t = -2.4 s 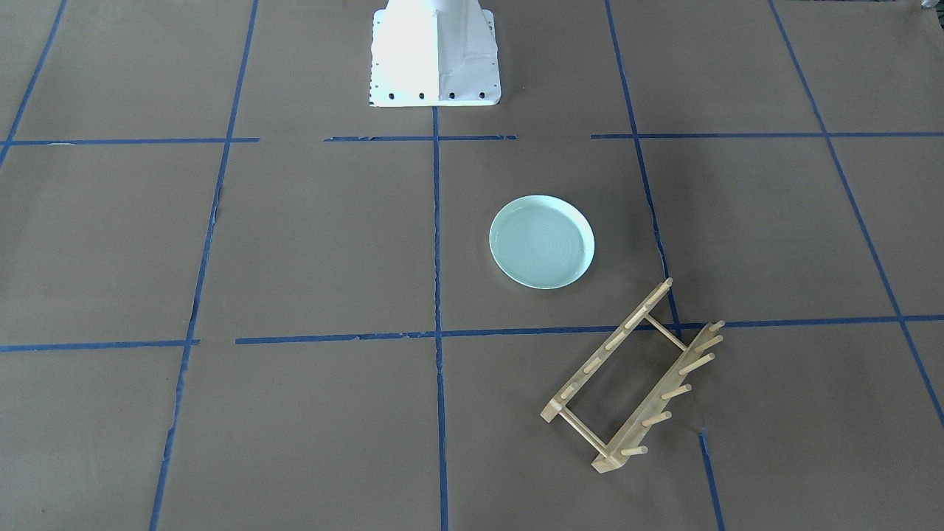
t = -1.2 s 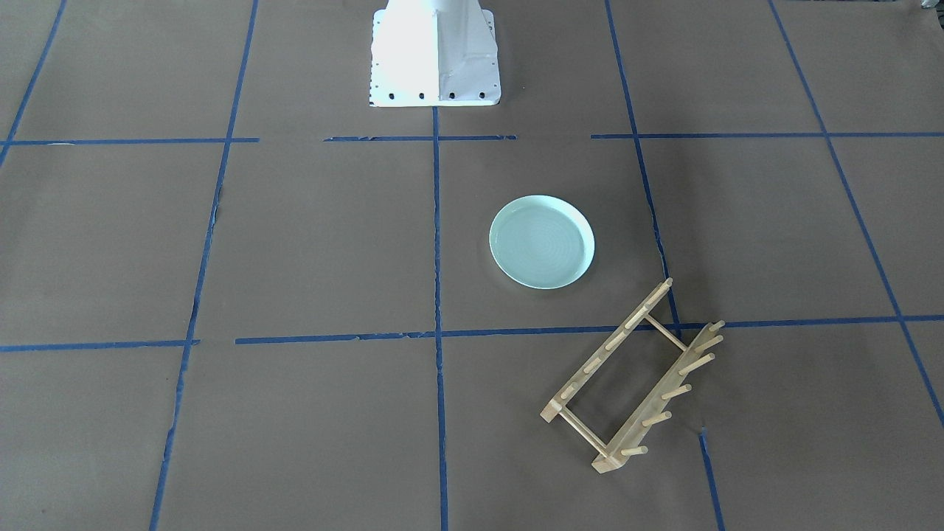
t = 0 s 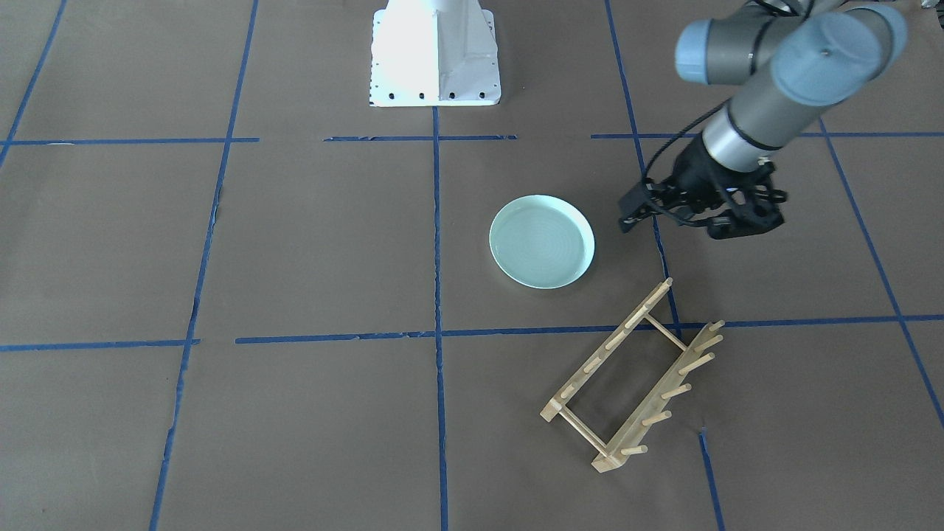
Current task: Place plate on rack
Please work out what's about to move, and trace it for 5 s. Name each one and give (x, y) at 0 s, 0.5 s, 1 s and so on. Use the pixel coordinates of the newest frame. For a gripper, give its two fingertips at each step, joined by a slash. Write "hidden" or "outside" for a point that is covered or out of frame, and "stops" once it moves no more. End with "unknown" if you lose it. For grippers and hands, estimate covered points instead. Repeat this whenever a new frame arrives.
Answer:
pale green plate: (541, 242) (541, 242) (541, 242) (541, 242) (538, 242) (532, 241) (545, 252) (570, 272) (625, 334) (658, 376) (659, 386)
robot's left gripper: (678, 223)/(627, 228) (552, 231)/(503, 234) (517, 243)/(470, 246) (514, 241)/(473, 243) (504, 241)/(481, 242) (488, 241)/(487, 241) (475, 219)/(473, 219) (538, 225)/(538, 225) (615, 312)/(615, 311) (662, 353)/(661, 353) (660, 367)/(660, 367)

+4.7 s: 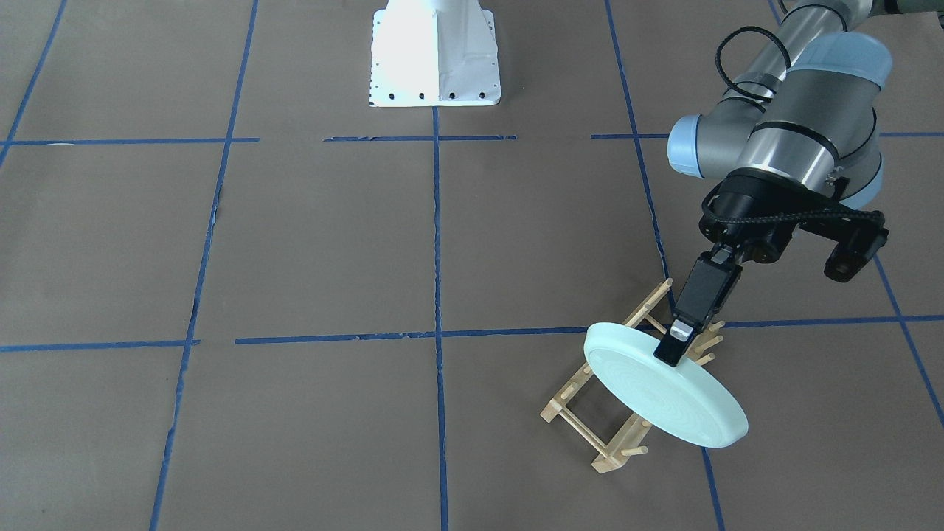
pale green plate: (665, 385) (654, 387) (644, 388) (637, 392) (631, 394) (627, 397) (622, 402) stops
robot's left gripper: (663, 361)/(663, 361) (653, 370)/(653, 370) (637, 370)/(637, 370) (627, 374)/(627, 374) (623, 376)/(622, 376) (621, 376)/(618, 376) (655, 368)/(635, 368) (810, 322)/(770, 322) outside/(923, 257) outside outside

